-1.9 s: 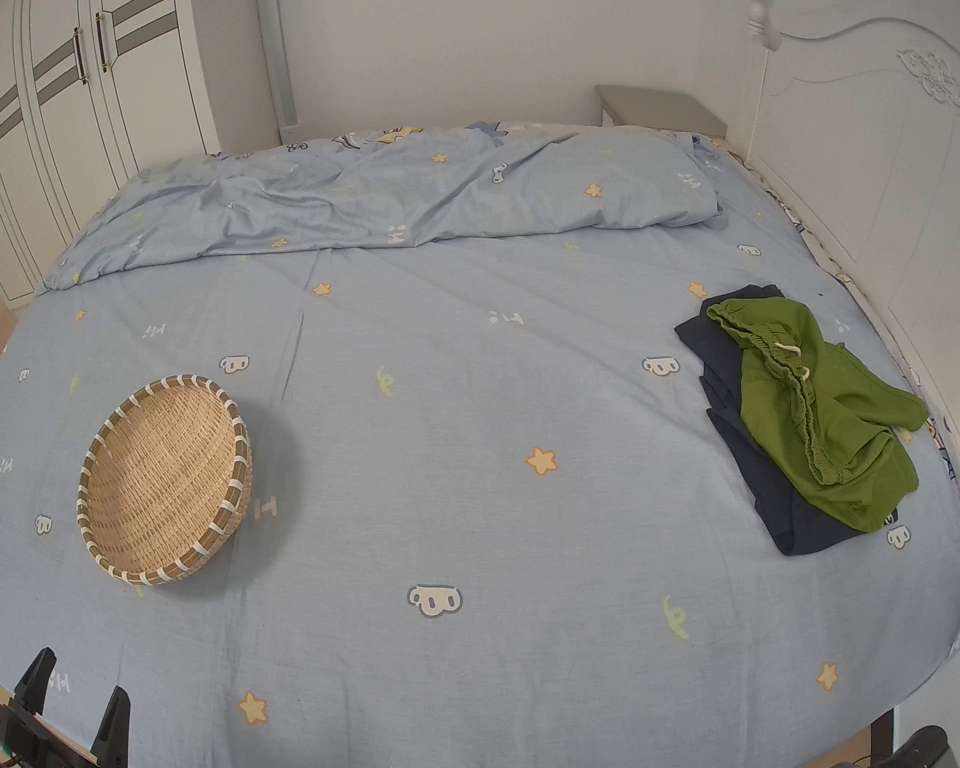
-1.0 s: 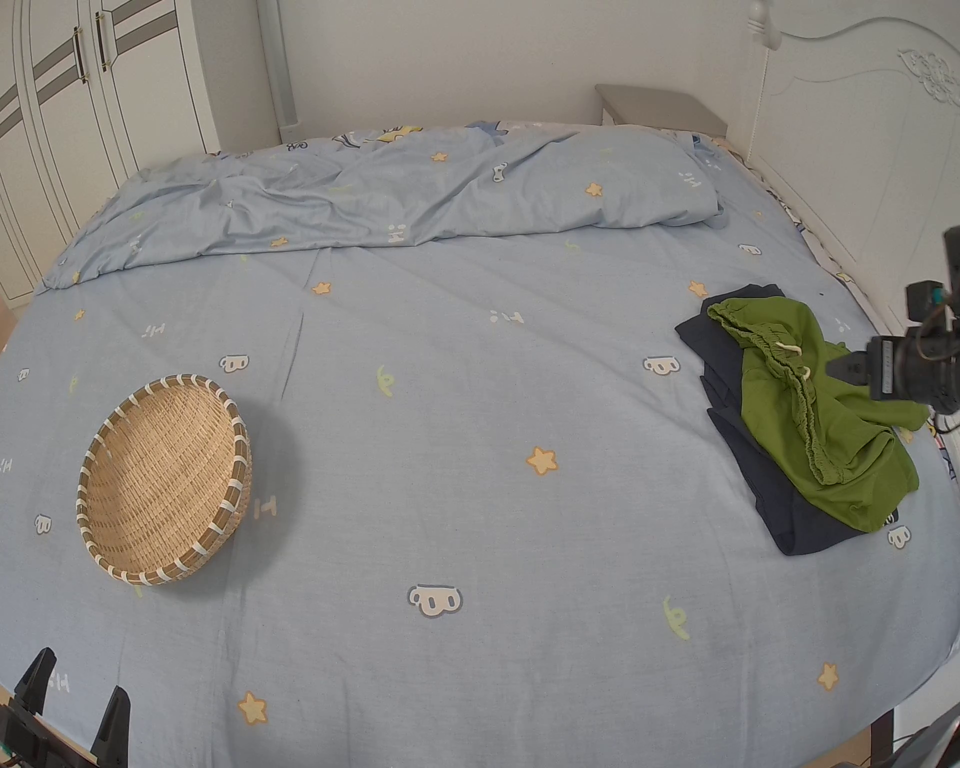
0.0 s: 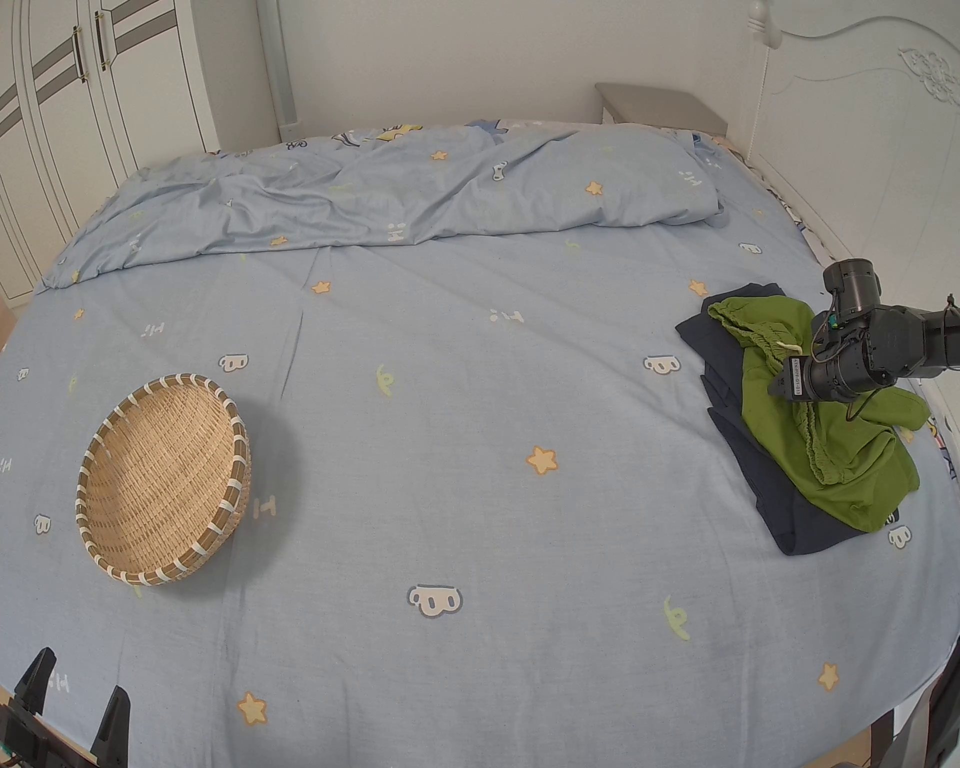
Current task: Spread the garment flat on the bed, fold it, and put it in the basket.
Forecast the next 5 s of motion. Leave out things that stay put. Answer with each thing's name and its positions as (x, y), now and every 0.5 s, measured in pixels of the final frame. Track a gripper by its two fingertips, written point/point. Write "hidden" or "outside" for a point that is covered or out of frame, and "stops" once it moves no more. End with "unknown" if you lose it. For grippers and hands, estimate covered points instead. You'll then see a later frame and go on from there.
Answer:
green shorts: (818, 411) (816, 411) (780, 429) (720, 458) (660, 488) (593, 516) (552, 533) stops
robot's left gripper: (48, 645)/(115, 685) (48, 645)/(115, 685) (48, 645)/(115, 685) (48, 645)/(115, 685) (48, 645)/(115, 685) (48, 645)/(115, 685) (48, 645)/(116, 686) (31, 628)/(95, 676) (122, 603)/(166, 653) (248, 617)/(293, 633) (296, 646)/(342, 655)
robot's right gripper: (768, 393)/(809, 390) (780, 388)/(785, 388) (768, 363)/(774, 364) (674, 402)/(682, 404) (496, 400)/(507, 401) (350, 461)/(366, 462) (313, 507)/(428, 506) (434, 487)/(545, 495) (630, 494)/(697, 509) (720, 463)/(768, 491) (733, 463)/(778, 492)

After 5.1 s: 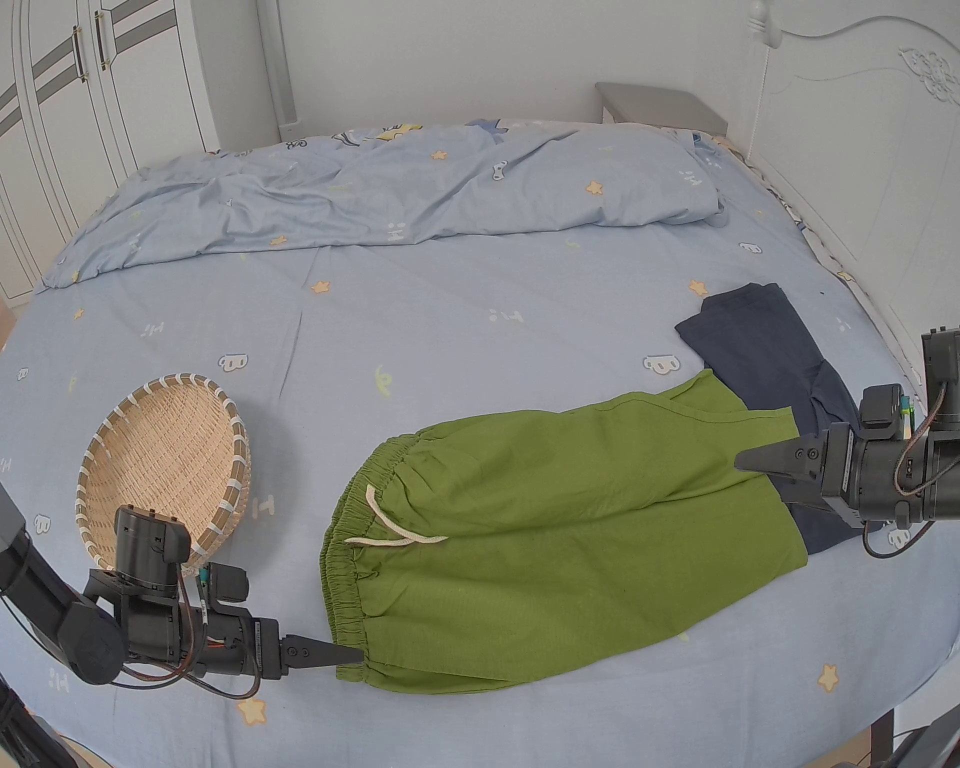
green shorts: (552, 533) (552, 533) (552, 536) (528, 541) (504, 546) (504, 547) (504, 548) (504, 549) stops
robot's left gripper: (308, 644)/(354, 649) (339, 660)/(385, 659) (357, 652)/(361, 651) (275, 638)/(279, 635) (260, 626)/(263, 623) (261, 628)/(264, 626) (263, 631)/(266, 628) (263, 630)/(266, 627) (263, 630)/(266, 628) (263, 630)/(266, 628) (254, 633)/(257, 631)
robot's right gripper: (733, 463)/(778, 493) (735, 455)/(779, 486) (733, 460)/(778, 490) (724, 518)/(765, 542) (732, 609)/(770, 618) (725, 619)/(757, 623) (707, 618)/(738, 623) (701, 624)/(724, 634) (706, 616)/(726, 630) (720, 617)/(722, 618) (730, 632)/(731, 633)

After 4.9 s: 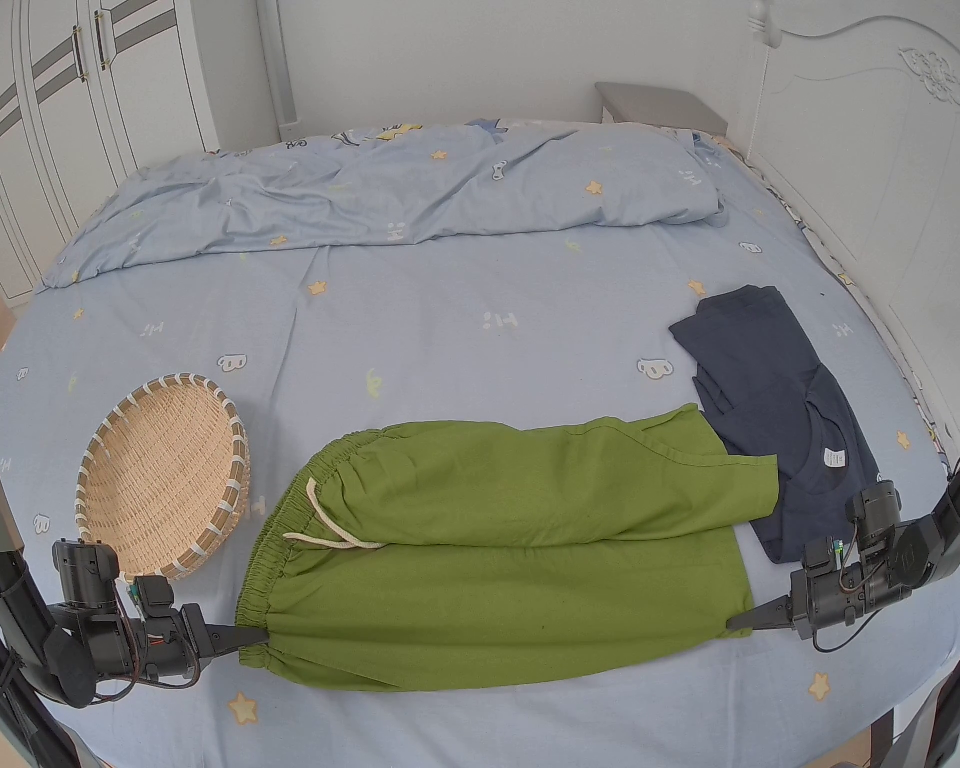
green shorts: (504, 552) (510, 571) (514, 599) (512, 602) (509, 605) (507, 607) (507, 607) (507, 607) (507, 607) (507, 607) (502, 601)
robot's left gripper: (255, 630)/(258, 628) (251, 650)/(254, 648) (251, 688)/(254, 687) (248, 702)/(252, 702) (227, 693)/(264, 686) (198, 637)/(232, 618) (241, 469)/(285, 452) (324, 419)/(377, 394) (338, 456)/(390, 433) (362, 469)/(374, 464) (351, 450)/(356, 447)
robot's right gripper: (727, 625)/(729, 626) (745, 658)/(746, 660) (753, 681)/(755, 682) (755, 683)/(757, 684) (741, 676)/(768, 686) (767, 630)/(792, 633) (796, 479)/(818, 479) (773, 469)/(798, 467) (770, 471)/(795, 468) (767, 474)/(792, 471) (761, 491)/(791, 489)

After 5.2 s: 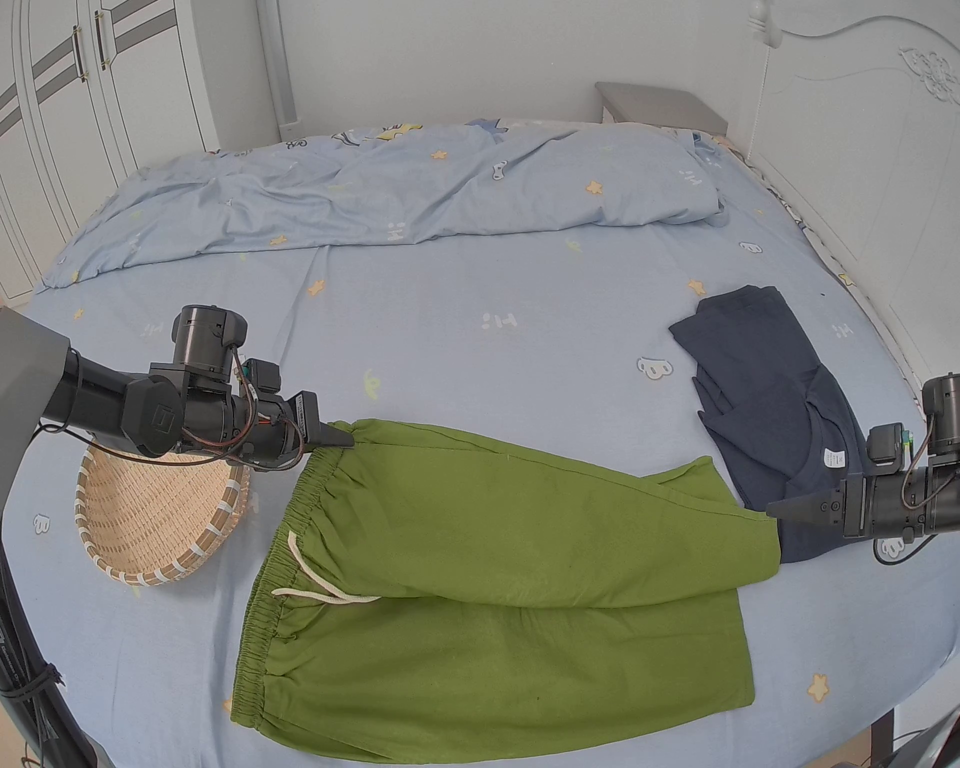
green shorts: (499, 597) (499, 597) (499, 595) (499, 592) (499, 583) (499, 574) (498, 548) (495, 528) (496, 525) (499, 525) (497, 515)
robot's left gripper: (341, 438)/(346, 436) (341, 436)/(347, 433) (338, 433)/(343, 431) (338, 434)/(343, 431) (338, 434)/(343, 431) (322, 424)/(327, 421) (295, 402)/(300, 399) (271, 377)/(276, 375) (271, 379)/(276, 376) (272, 382)/(277, 379) (270, 368)/(275, 365)
robot's right gripper: (765, 512)/(797, 513) (753, 524)/(787, 527) (738, 518)/(772, 522) (732, 523)/(763, 527) (748, 520)/(750, 520) (747, 449)/(749, 450) (724, 318)/(726, 319) (679, 278)/(682, 279) (676, 267)/(679, 268) (733, 326)/(735, 326) (729, 304)/(732, 305)

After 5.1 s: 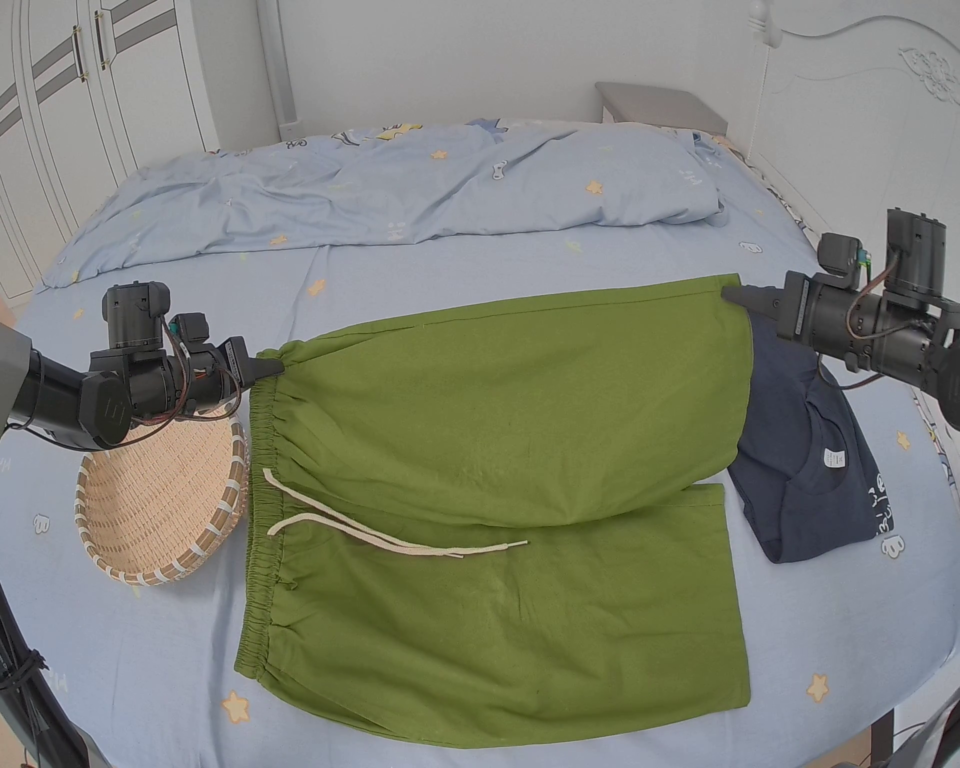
woven wicker basket: (165, 480) (165, 480) (163, 478) (165, 474) (163, 479) (163, 482) (158, 474) (149, 462) stops
robot's left gripper: (270, 365)/(275, 362) (272, 360)/(277, 357) (273, 359)/(278, 356) (262, 359)/(296, 341) (257, 348)/(300, 325) (260, 389)/(307, 363) (256, 497)/(309, 480) (213, 537)/(267, 520) (240, 609)/(287, 597) (238, 627)/(284, 615) (244, 633)/(288, 620)
robot's right gripper: (718, 293)/(721, 294) (675, 265)/(678, 266) (658, 280)/(661, 281) (633, 283)/(670, 291) (639, 286)/(686, 298) (687, 353)/(734, 368) (739, 477)/(782, 478) (765, 503)/(805, 497) (764, 533)/(804, 525) (763, 542)/(804, 532) (762, 543)/(803, 534)

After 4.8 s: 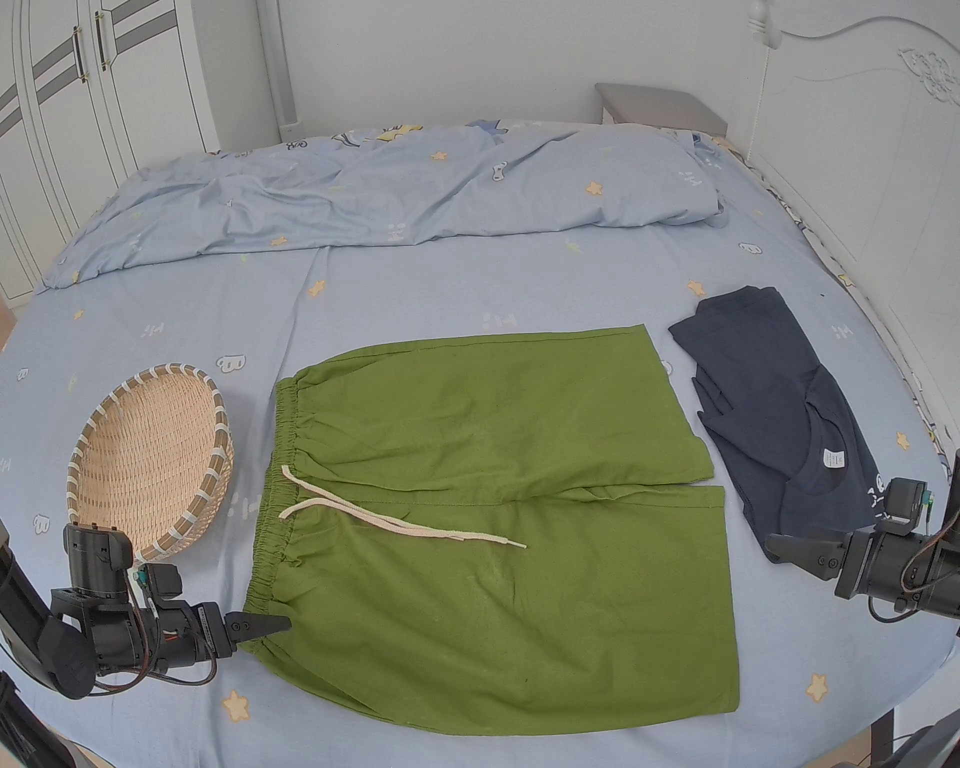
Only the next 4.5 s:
green shorts: (487, 528) (489, 528) (489, 531) (486, 537) (486, 537) (486, 537) (488, 541) (491, 542) (493, 526) (497, 462)
robot's left gripper: (237, 629)/(283, 617) (260, 629)/(281, 623) (254, 635)/(257, 633) (246, 652)/(250, 651) (249, 655)/(252, 654) (249, 656)/(252, 655) (248, 655)/(252, 654) (246, 672)/(250, 671) (250, 626)/(253, 622) (231, 487)/(234, 482)
robot's right gripper: (763, 543)/(803, 533) (761, 551)/(802, 541) (750, 596)/(792, 582) (705, 702)/(745, 681) (689, 723)/(727, 703) (690, 703)/(719, 692) (715, 692)/(717, 692) (725, 710)/(728, 709) (732, 640)/(734, 640) (747, 426)/(749, 428)

